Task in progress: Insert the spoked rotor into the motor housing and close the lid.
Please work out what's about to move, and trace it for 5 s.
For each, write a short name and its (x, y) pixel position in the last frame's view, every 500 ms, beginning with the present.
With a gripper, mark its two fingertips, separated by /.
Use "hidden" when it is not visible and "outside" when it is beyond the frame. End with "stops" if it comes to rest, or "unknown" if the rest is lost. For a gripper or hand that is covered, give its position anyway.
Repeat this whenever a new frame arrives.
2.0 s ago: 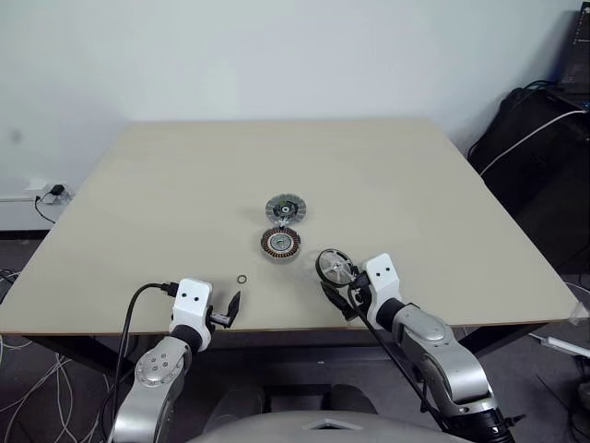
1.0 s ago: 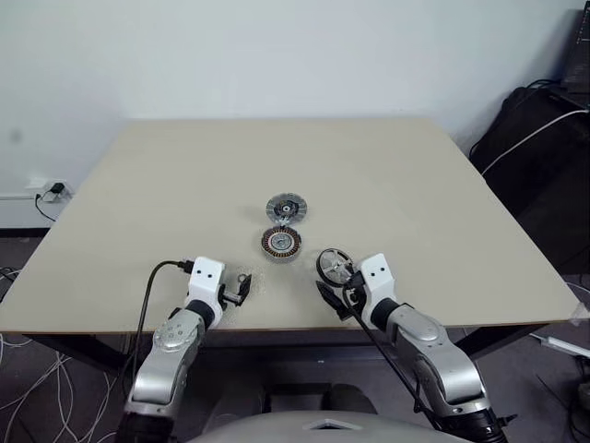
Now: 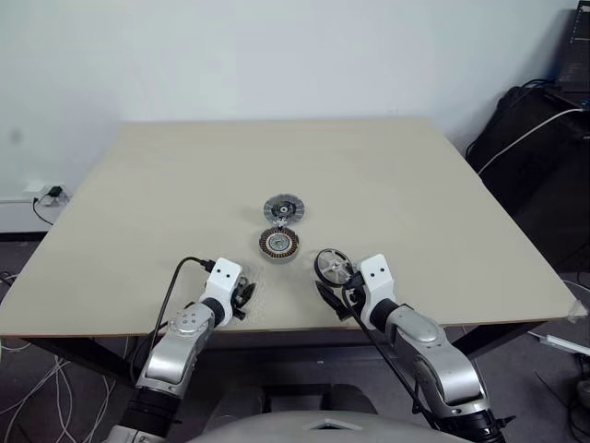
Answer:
small metal ring: (242, 281) (252, 263) (269, 241) (279, 240) (280, 242) (280, 243) hidden hidden hidden hidden hidden
left gripper: (237, 279)/(254, 283) (247, 260)/(258, 263) (265, 238)/(272, 241) (275, 237)/(282, 240) (277, 240)/(284, 242) (260, 238)/(272, 242) (242, 256)/(256, 259) (229, 271)/(244, 273) (219, 283)/(234, 284) (223, 288)/(238, 289) (225, 289)/(240, 290)
right gripper: (315, 281)/(348, 266) (315, 281)/(348, 266) (313, 278)/(346, 265) (313, 279)/(346, 266) (313, 280)/(347, 267) (311, 277)/(344, 264) (299, 266)/(325, 255) (282, 251)/(298, 245) (265, 239)/(272, 235) (259, 242)/(266, 238) (261, 241)/(267, 237)

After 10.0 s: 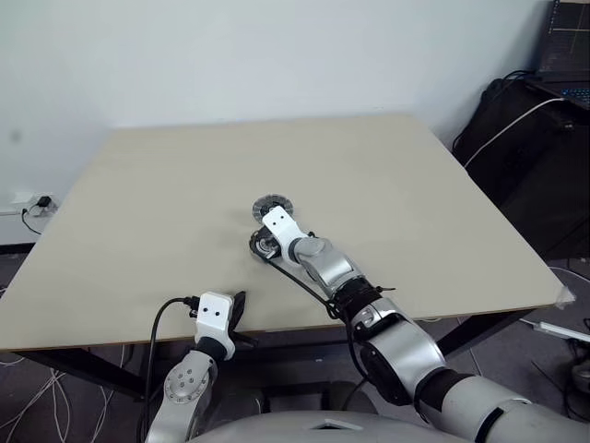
spoked rotor: (322, 266) (322, 266) (324, 266) (324, 266) (323, 265) (321, 264) (319, 264) (317, 260) (301, 249) (263, 235) (257, 237)
left gripper: (230, 290)/(245, 291) (230, 288)/(246, 289) (230, 293)/(246, 294) (232, 293)/(248, 294) (232, 293)/(248, 294) (232, 293)/(247, 294) (232, 293)/(247, 294) (232, 293)/(246, 294) (231, 294)/(245, 296) (223, 298)/(238, 299) (221, 298)/(235, 299)
right gripper: (264, 244)/(270, 240) (264, 242)/(270, 238) (304, 245)/(323, 237) (328, 268)/(333, 264) (325, 266)/(330, 262) (322, 264)/(326, 259) (320, 263)/(324, 258) (323, 263)/(327, 258) (310, 252)/(313, 247) (274, 237)/(278, 232) (268, 238)/(272, 234)

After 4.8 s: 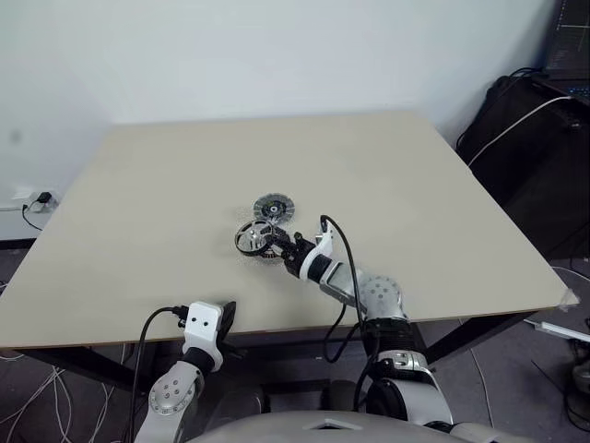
spoked rotor: (254, 238) (262, 236) (264, 237) (266, 239) (266, 241) (267, 243) (267, 243) stops
left gripper: (220, 300)/(235, 301) (221, 296)/(236, 297) (222, 296)/(237, 297) (224, 296)/(238, 297) (226, 293)/(241, 294) (228, 287)/(243, 288) (229, 285)/(243, 286) (229, 287)/(244, 288) stops
right gripper: (265, 239)/(269, 234) (272, 237)/(276, 233) (272, 234)/(276, 229) (272, 230)/(276, 226) (278, 236)/(282, 231) (266, 240)/(272, 234) (258, 240)/(265, 234) (259, 241)/(266, 235) (262, 245)/(265, 238) (265, 251)/(266, 241) (268, 253)/(269, 242)

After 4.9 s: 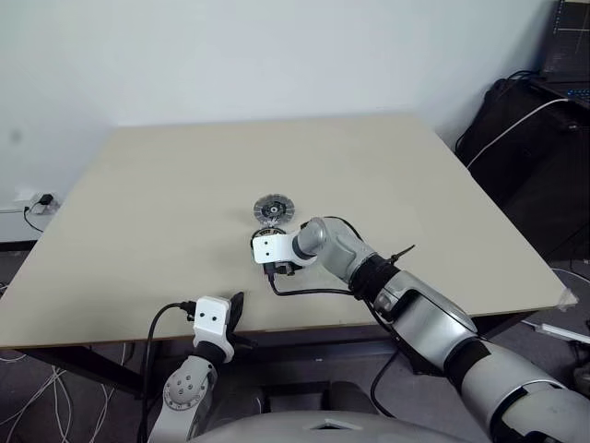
spoked rotor: (270, 244) (278, 248) (289, 255) (307, 272) (295, 272) (280, 268) (275, 269) stops
motor housing with copper coils: (270, 246) (278, 251) (288, 258) (304, 275) (293, 275) (280, 271) (275, 271) stops
round gray motor lid: (274, 209) (288, 220) (307, 233) (335, 253) (325, 256) (306, 250) (296, 248) (294, 250) (297, 249) (290, 253) (277, 262)
right gripper: (266, 252)/(267, 242) (276, 256)/(278, 245) (287, 262)/(290, 251) (297, 279)/(305, 266) (279, 281)/(287, 265) (260, 280)/(269, 256) (260, 262)/(270, 236) (292, 211)/(295, 202) (305, 235)/(308, 226) (285, 255)/(289, 248) (264, 270)/(274, 257)

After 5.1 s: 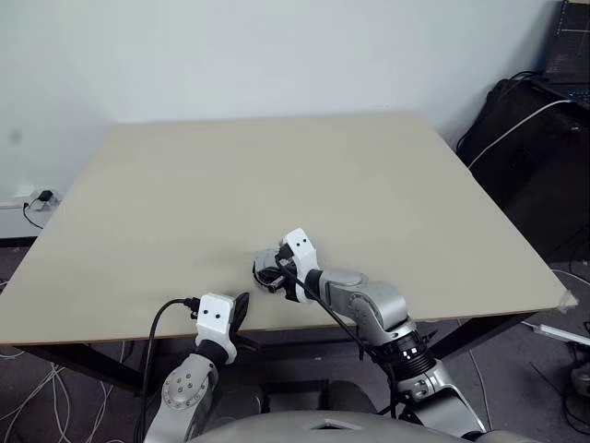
right gripper: (261, 274)/(273, 259) (256, 278)/(271, 258) (269, 276)/(279, 252) (268, 276)/(281, 252) (267, 276)/(283, 251) (266, 274)/(282, 252) (264, 273)/(281, 253) stops

